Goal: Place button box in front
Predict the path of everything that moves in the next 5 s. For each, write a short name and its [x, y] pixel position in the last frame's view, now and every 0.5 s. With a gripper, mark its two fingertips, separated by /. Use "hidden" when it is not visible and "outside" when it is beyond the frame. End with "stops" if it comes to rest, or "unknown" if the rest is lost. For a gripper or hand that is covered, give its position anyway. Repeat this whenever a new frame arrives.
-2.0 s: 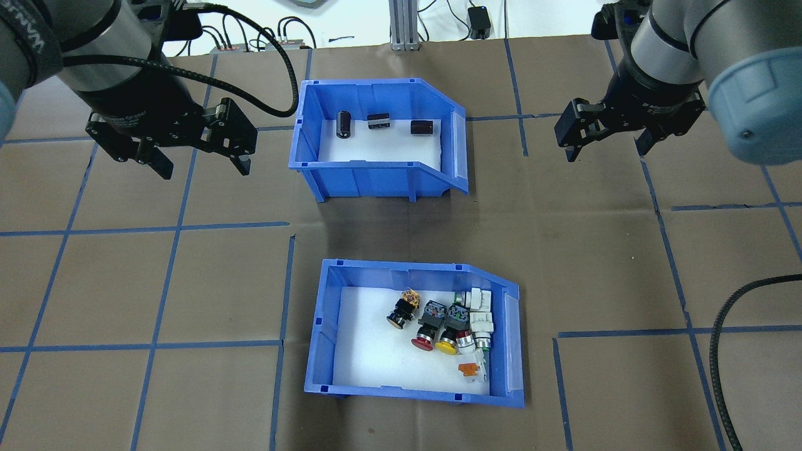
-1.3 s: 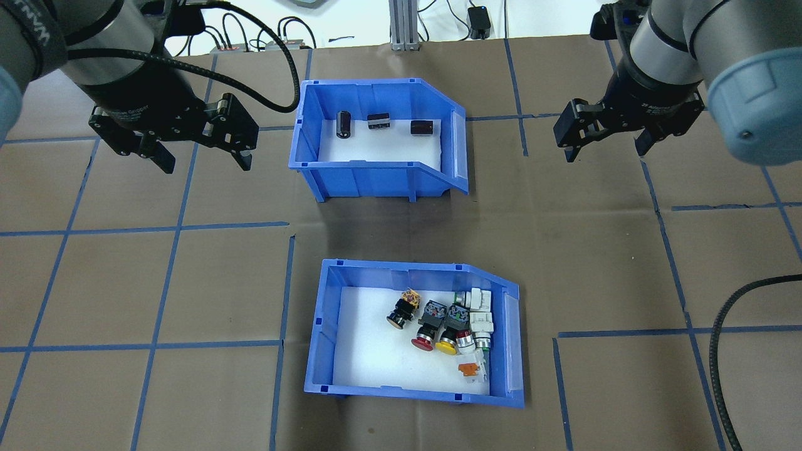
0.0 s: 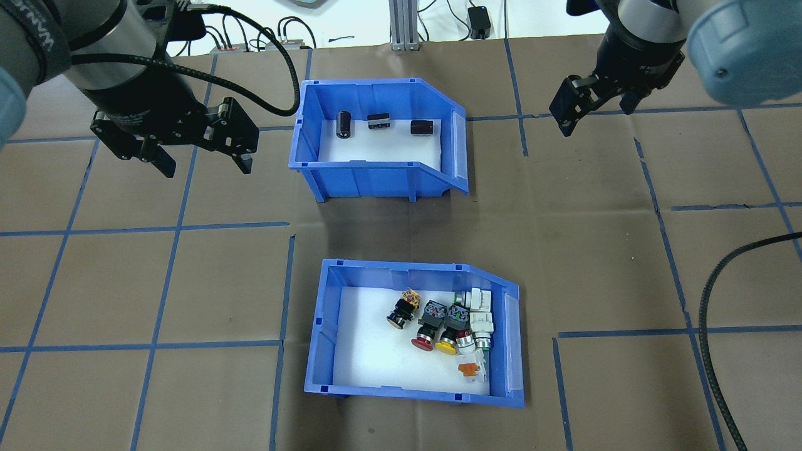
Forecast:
blue bin with black capacitors: [378, 139] [378, 139] [378, 139] [378, 139] [378, 139] [378, 139] [378, 139] [378, 139] [380, 136] [395, 121] [455, 91]
robot's left gripper: [175, 170]/[246, 167] [174, 173]/[245, 162] [174, 183]/[244, 162] [170, 256]/[234, 209] [213, 388]/[245, 315] [249, 436]/[267, 359] [279, 437]/[286, 362] [318, 424]/[324, 352] [349, 439]/[351, 370] [360, 437]/[360, 371] [376, 432]/[376, 375]
robot's right gripper: [565, 130]/[623, 110] [548, 109]/[589, 74] [510, 109]/[535, 67] [441, 119]/[457, 76] [376, 150]/[386, 108] [346, 185]/[353, 144] [353, 196]/[359, 157] [358, 187]/[361, 168] [363, 168]/[363, 167] [372, 151]/[372, 151] [432, 110]/[432, 110]

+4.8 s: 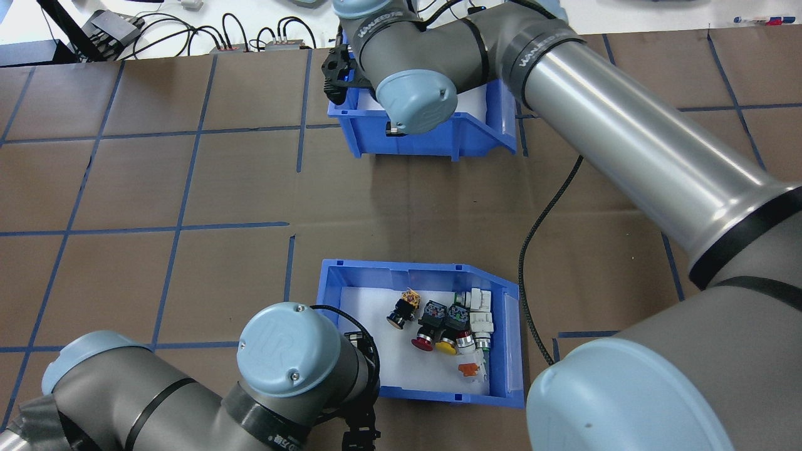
blue bin with black capacitors: [422, 96] [505, 84] [591, 80] [679, 103] [690, 131] [692, 143] [690, 147] [683, 169] [665, 201] [607, 228] [554, 248]
blue bin with push buttons: [415, 332] [415, 332] [414, 329] [405, 314] [342, 262] [305, 191] [325, 121] [378, 103] [416, 113] [414, 121] [414, 121]
robot's left gripper: [370, 433]/[370, 371] [378, 435]/[379, 382] [386, 397]/[386, 395] [390, 376]/[390, 376] [319, 319]/[319, 319] [268, 247]/[268, 247] [299, 158]/[299, 158] [375, 130]/[375, 128] [400, 159]/[400, 122] [400, 158]/[402, 117] [316, 159]/[345, 116]
robot's right gripper: [404, 125]/[404, 125] [485, 96]/[485, 95] [592, 100]/[592, 100] [689, 137]/[689, 137] [712, 181]/[712, 181] [714, 186]/[713, 185] [713, 189]/[712, 188] [707, 204]/[706, 202] [683, 250]/[682, 248] [617, 277]/[617, 275] [555, 299]/[554, 297]

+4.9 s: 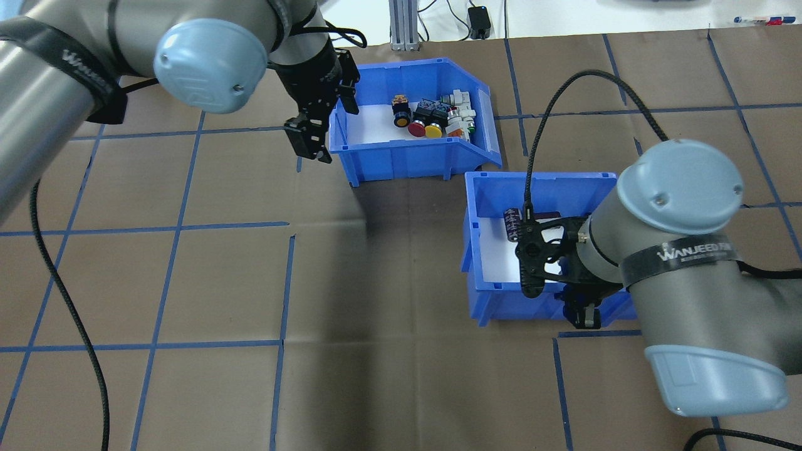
blue bin with black capacitors: [559, 247] [512, 259] [474, 269] [456, 278] [451, 286] stops
robot's left gripper: [328, 159]/[353, 115] [230, 145]/[293, 125] [200, 149]/[270, 151] [215, 150]/[279, 159] [207, 160]/[269, 169] [186, 158]/[249, 167] stops
robot's right gripper: [561, 297]/[561, 295] [504, 311]/[504, 309] [460, 322]/[460, 321] [442, 343]/[441, 322] [439, 362]/[436, 304] [439, 335]/[440, 276] [483, 296]/[492, 235] [558, 232]/[585, 178] [593, 159]/[650, 135] [570, 108]/[634, 100] [567, 115]/[631, 108]

